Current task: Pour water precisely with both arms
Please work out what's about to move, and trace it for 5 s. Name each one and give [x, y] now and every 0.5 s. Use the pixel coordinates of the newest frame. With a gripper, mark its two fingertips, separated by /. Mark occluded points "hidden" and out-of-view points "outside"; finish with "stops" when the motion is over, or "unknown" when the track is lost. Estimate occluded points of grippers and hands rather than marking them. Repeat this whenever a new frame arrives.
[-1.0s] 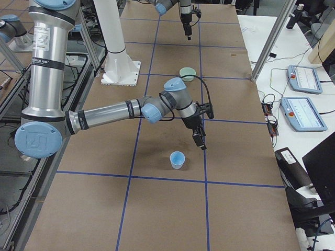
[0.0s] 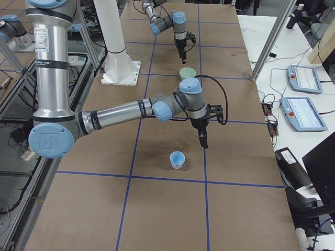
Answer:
light green bowl: [187, 74] [187, 74] [187, 74] [187, 74] [189, 73] [190, 70] [191, 64] [191, 49] [191, 33] [190, 22] [190, 23]
robot's left gripper: [182, 58]/[185, 64] [184, 63]/[186, 69] [185, 66]/[187, 71] [186, 69]/[188, 73] [187, 71]/[187, 72] [187, 70]/[187, 70] [192, 62]/[192, 62] [193, 45]/[193, 45] [192, 27]/[192, 27] [191, 19]/[191, 19] [191, 21]/[191, 21]
robot's right gripper: [205, 134]/[206, 148] [205, 129]/[206, 143] [205, 128]/[206, 141] [206, 128]/[207, 141] [206, 128]/[207, 142] [206, 128]/[207, 142] [206, 129]/[206, 143] [206, 128]/[207, 141] [205, 127]/[206, 141] [206, 126]/[207, 139] [206, 125]/[208, 138]

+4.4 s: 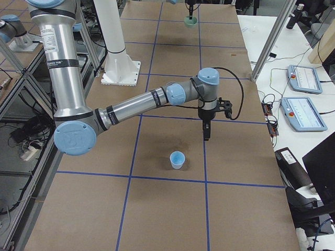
robot's left gripper: [192, 19]/[192, 19] [191, 20]/[191, 20] [191, 21]/[191, 21] [190, 21]/[190, 21] [190, 21]/[190, 22] [192, 18]/[192, 22] [197, 12]/[197, 17] [200, 0]/[199, 5] outside outside outside
robot's right gripper: [205, 127]/[206, 140] [206, 125]/[208, 138] [207, 125]/[208, 138] [206, 125]/[208, 138] [206, 125]/[208, 138] [206, 126]/[207, 140] [203, 132]/[206, 146] [195, 144]/[198, 160] [182, 156]/[182, 173] [178, 161]/[178, 179] [178, 161]/[178, 179]

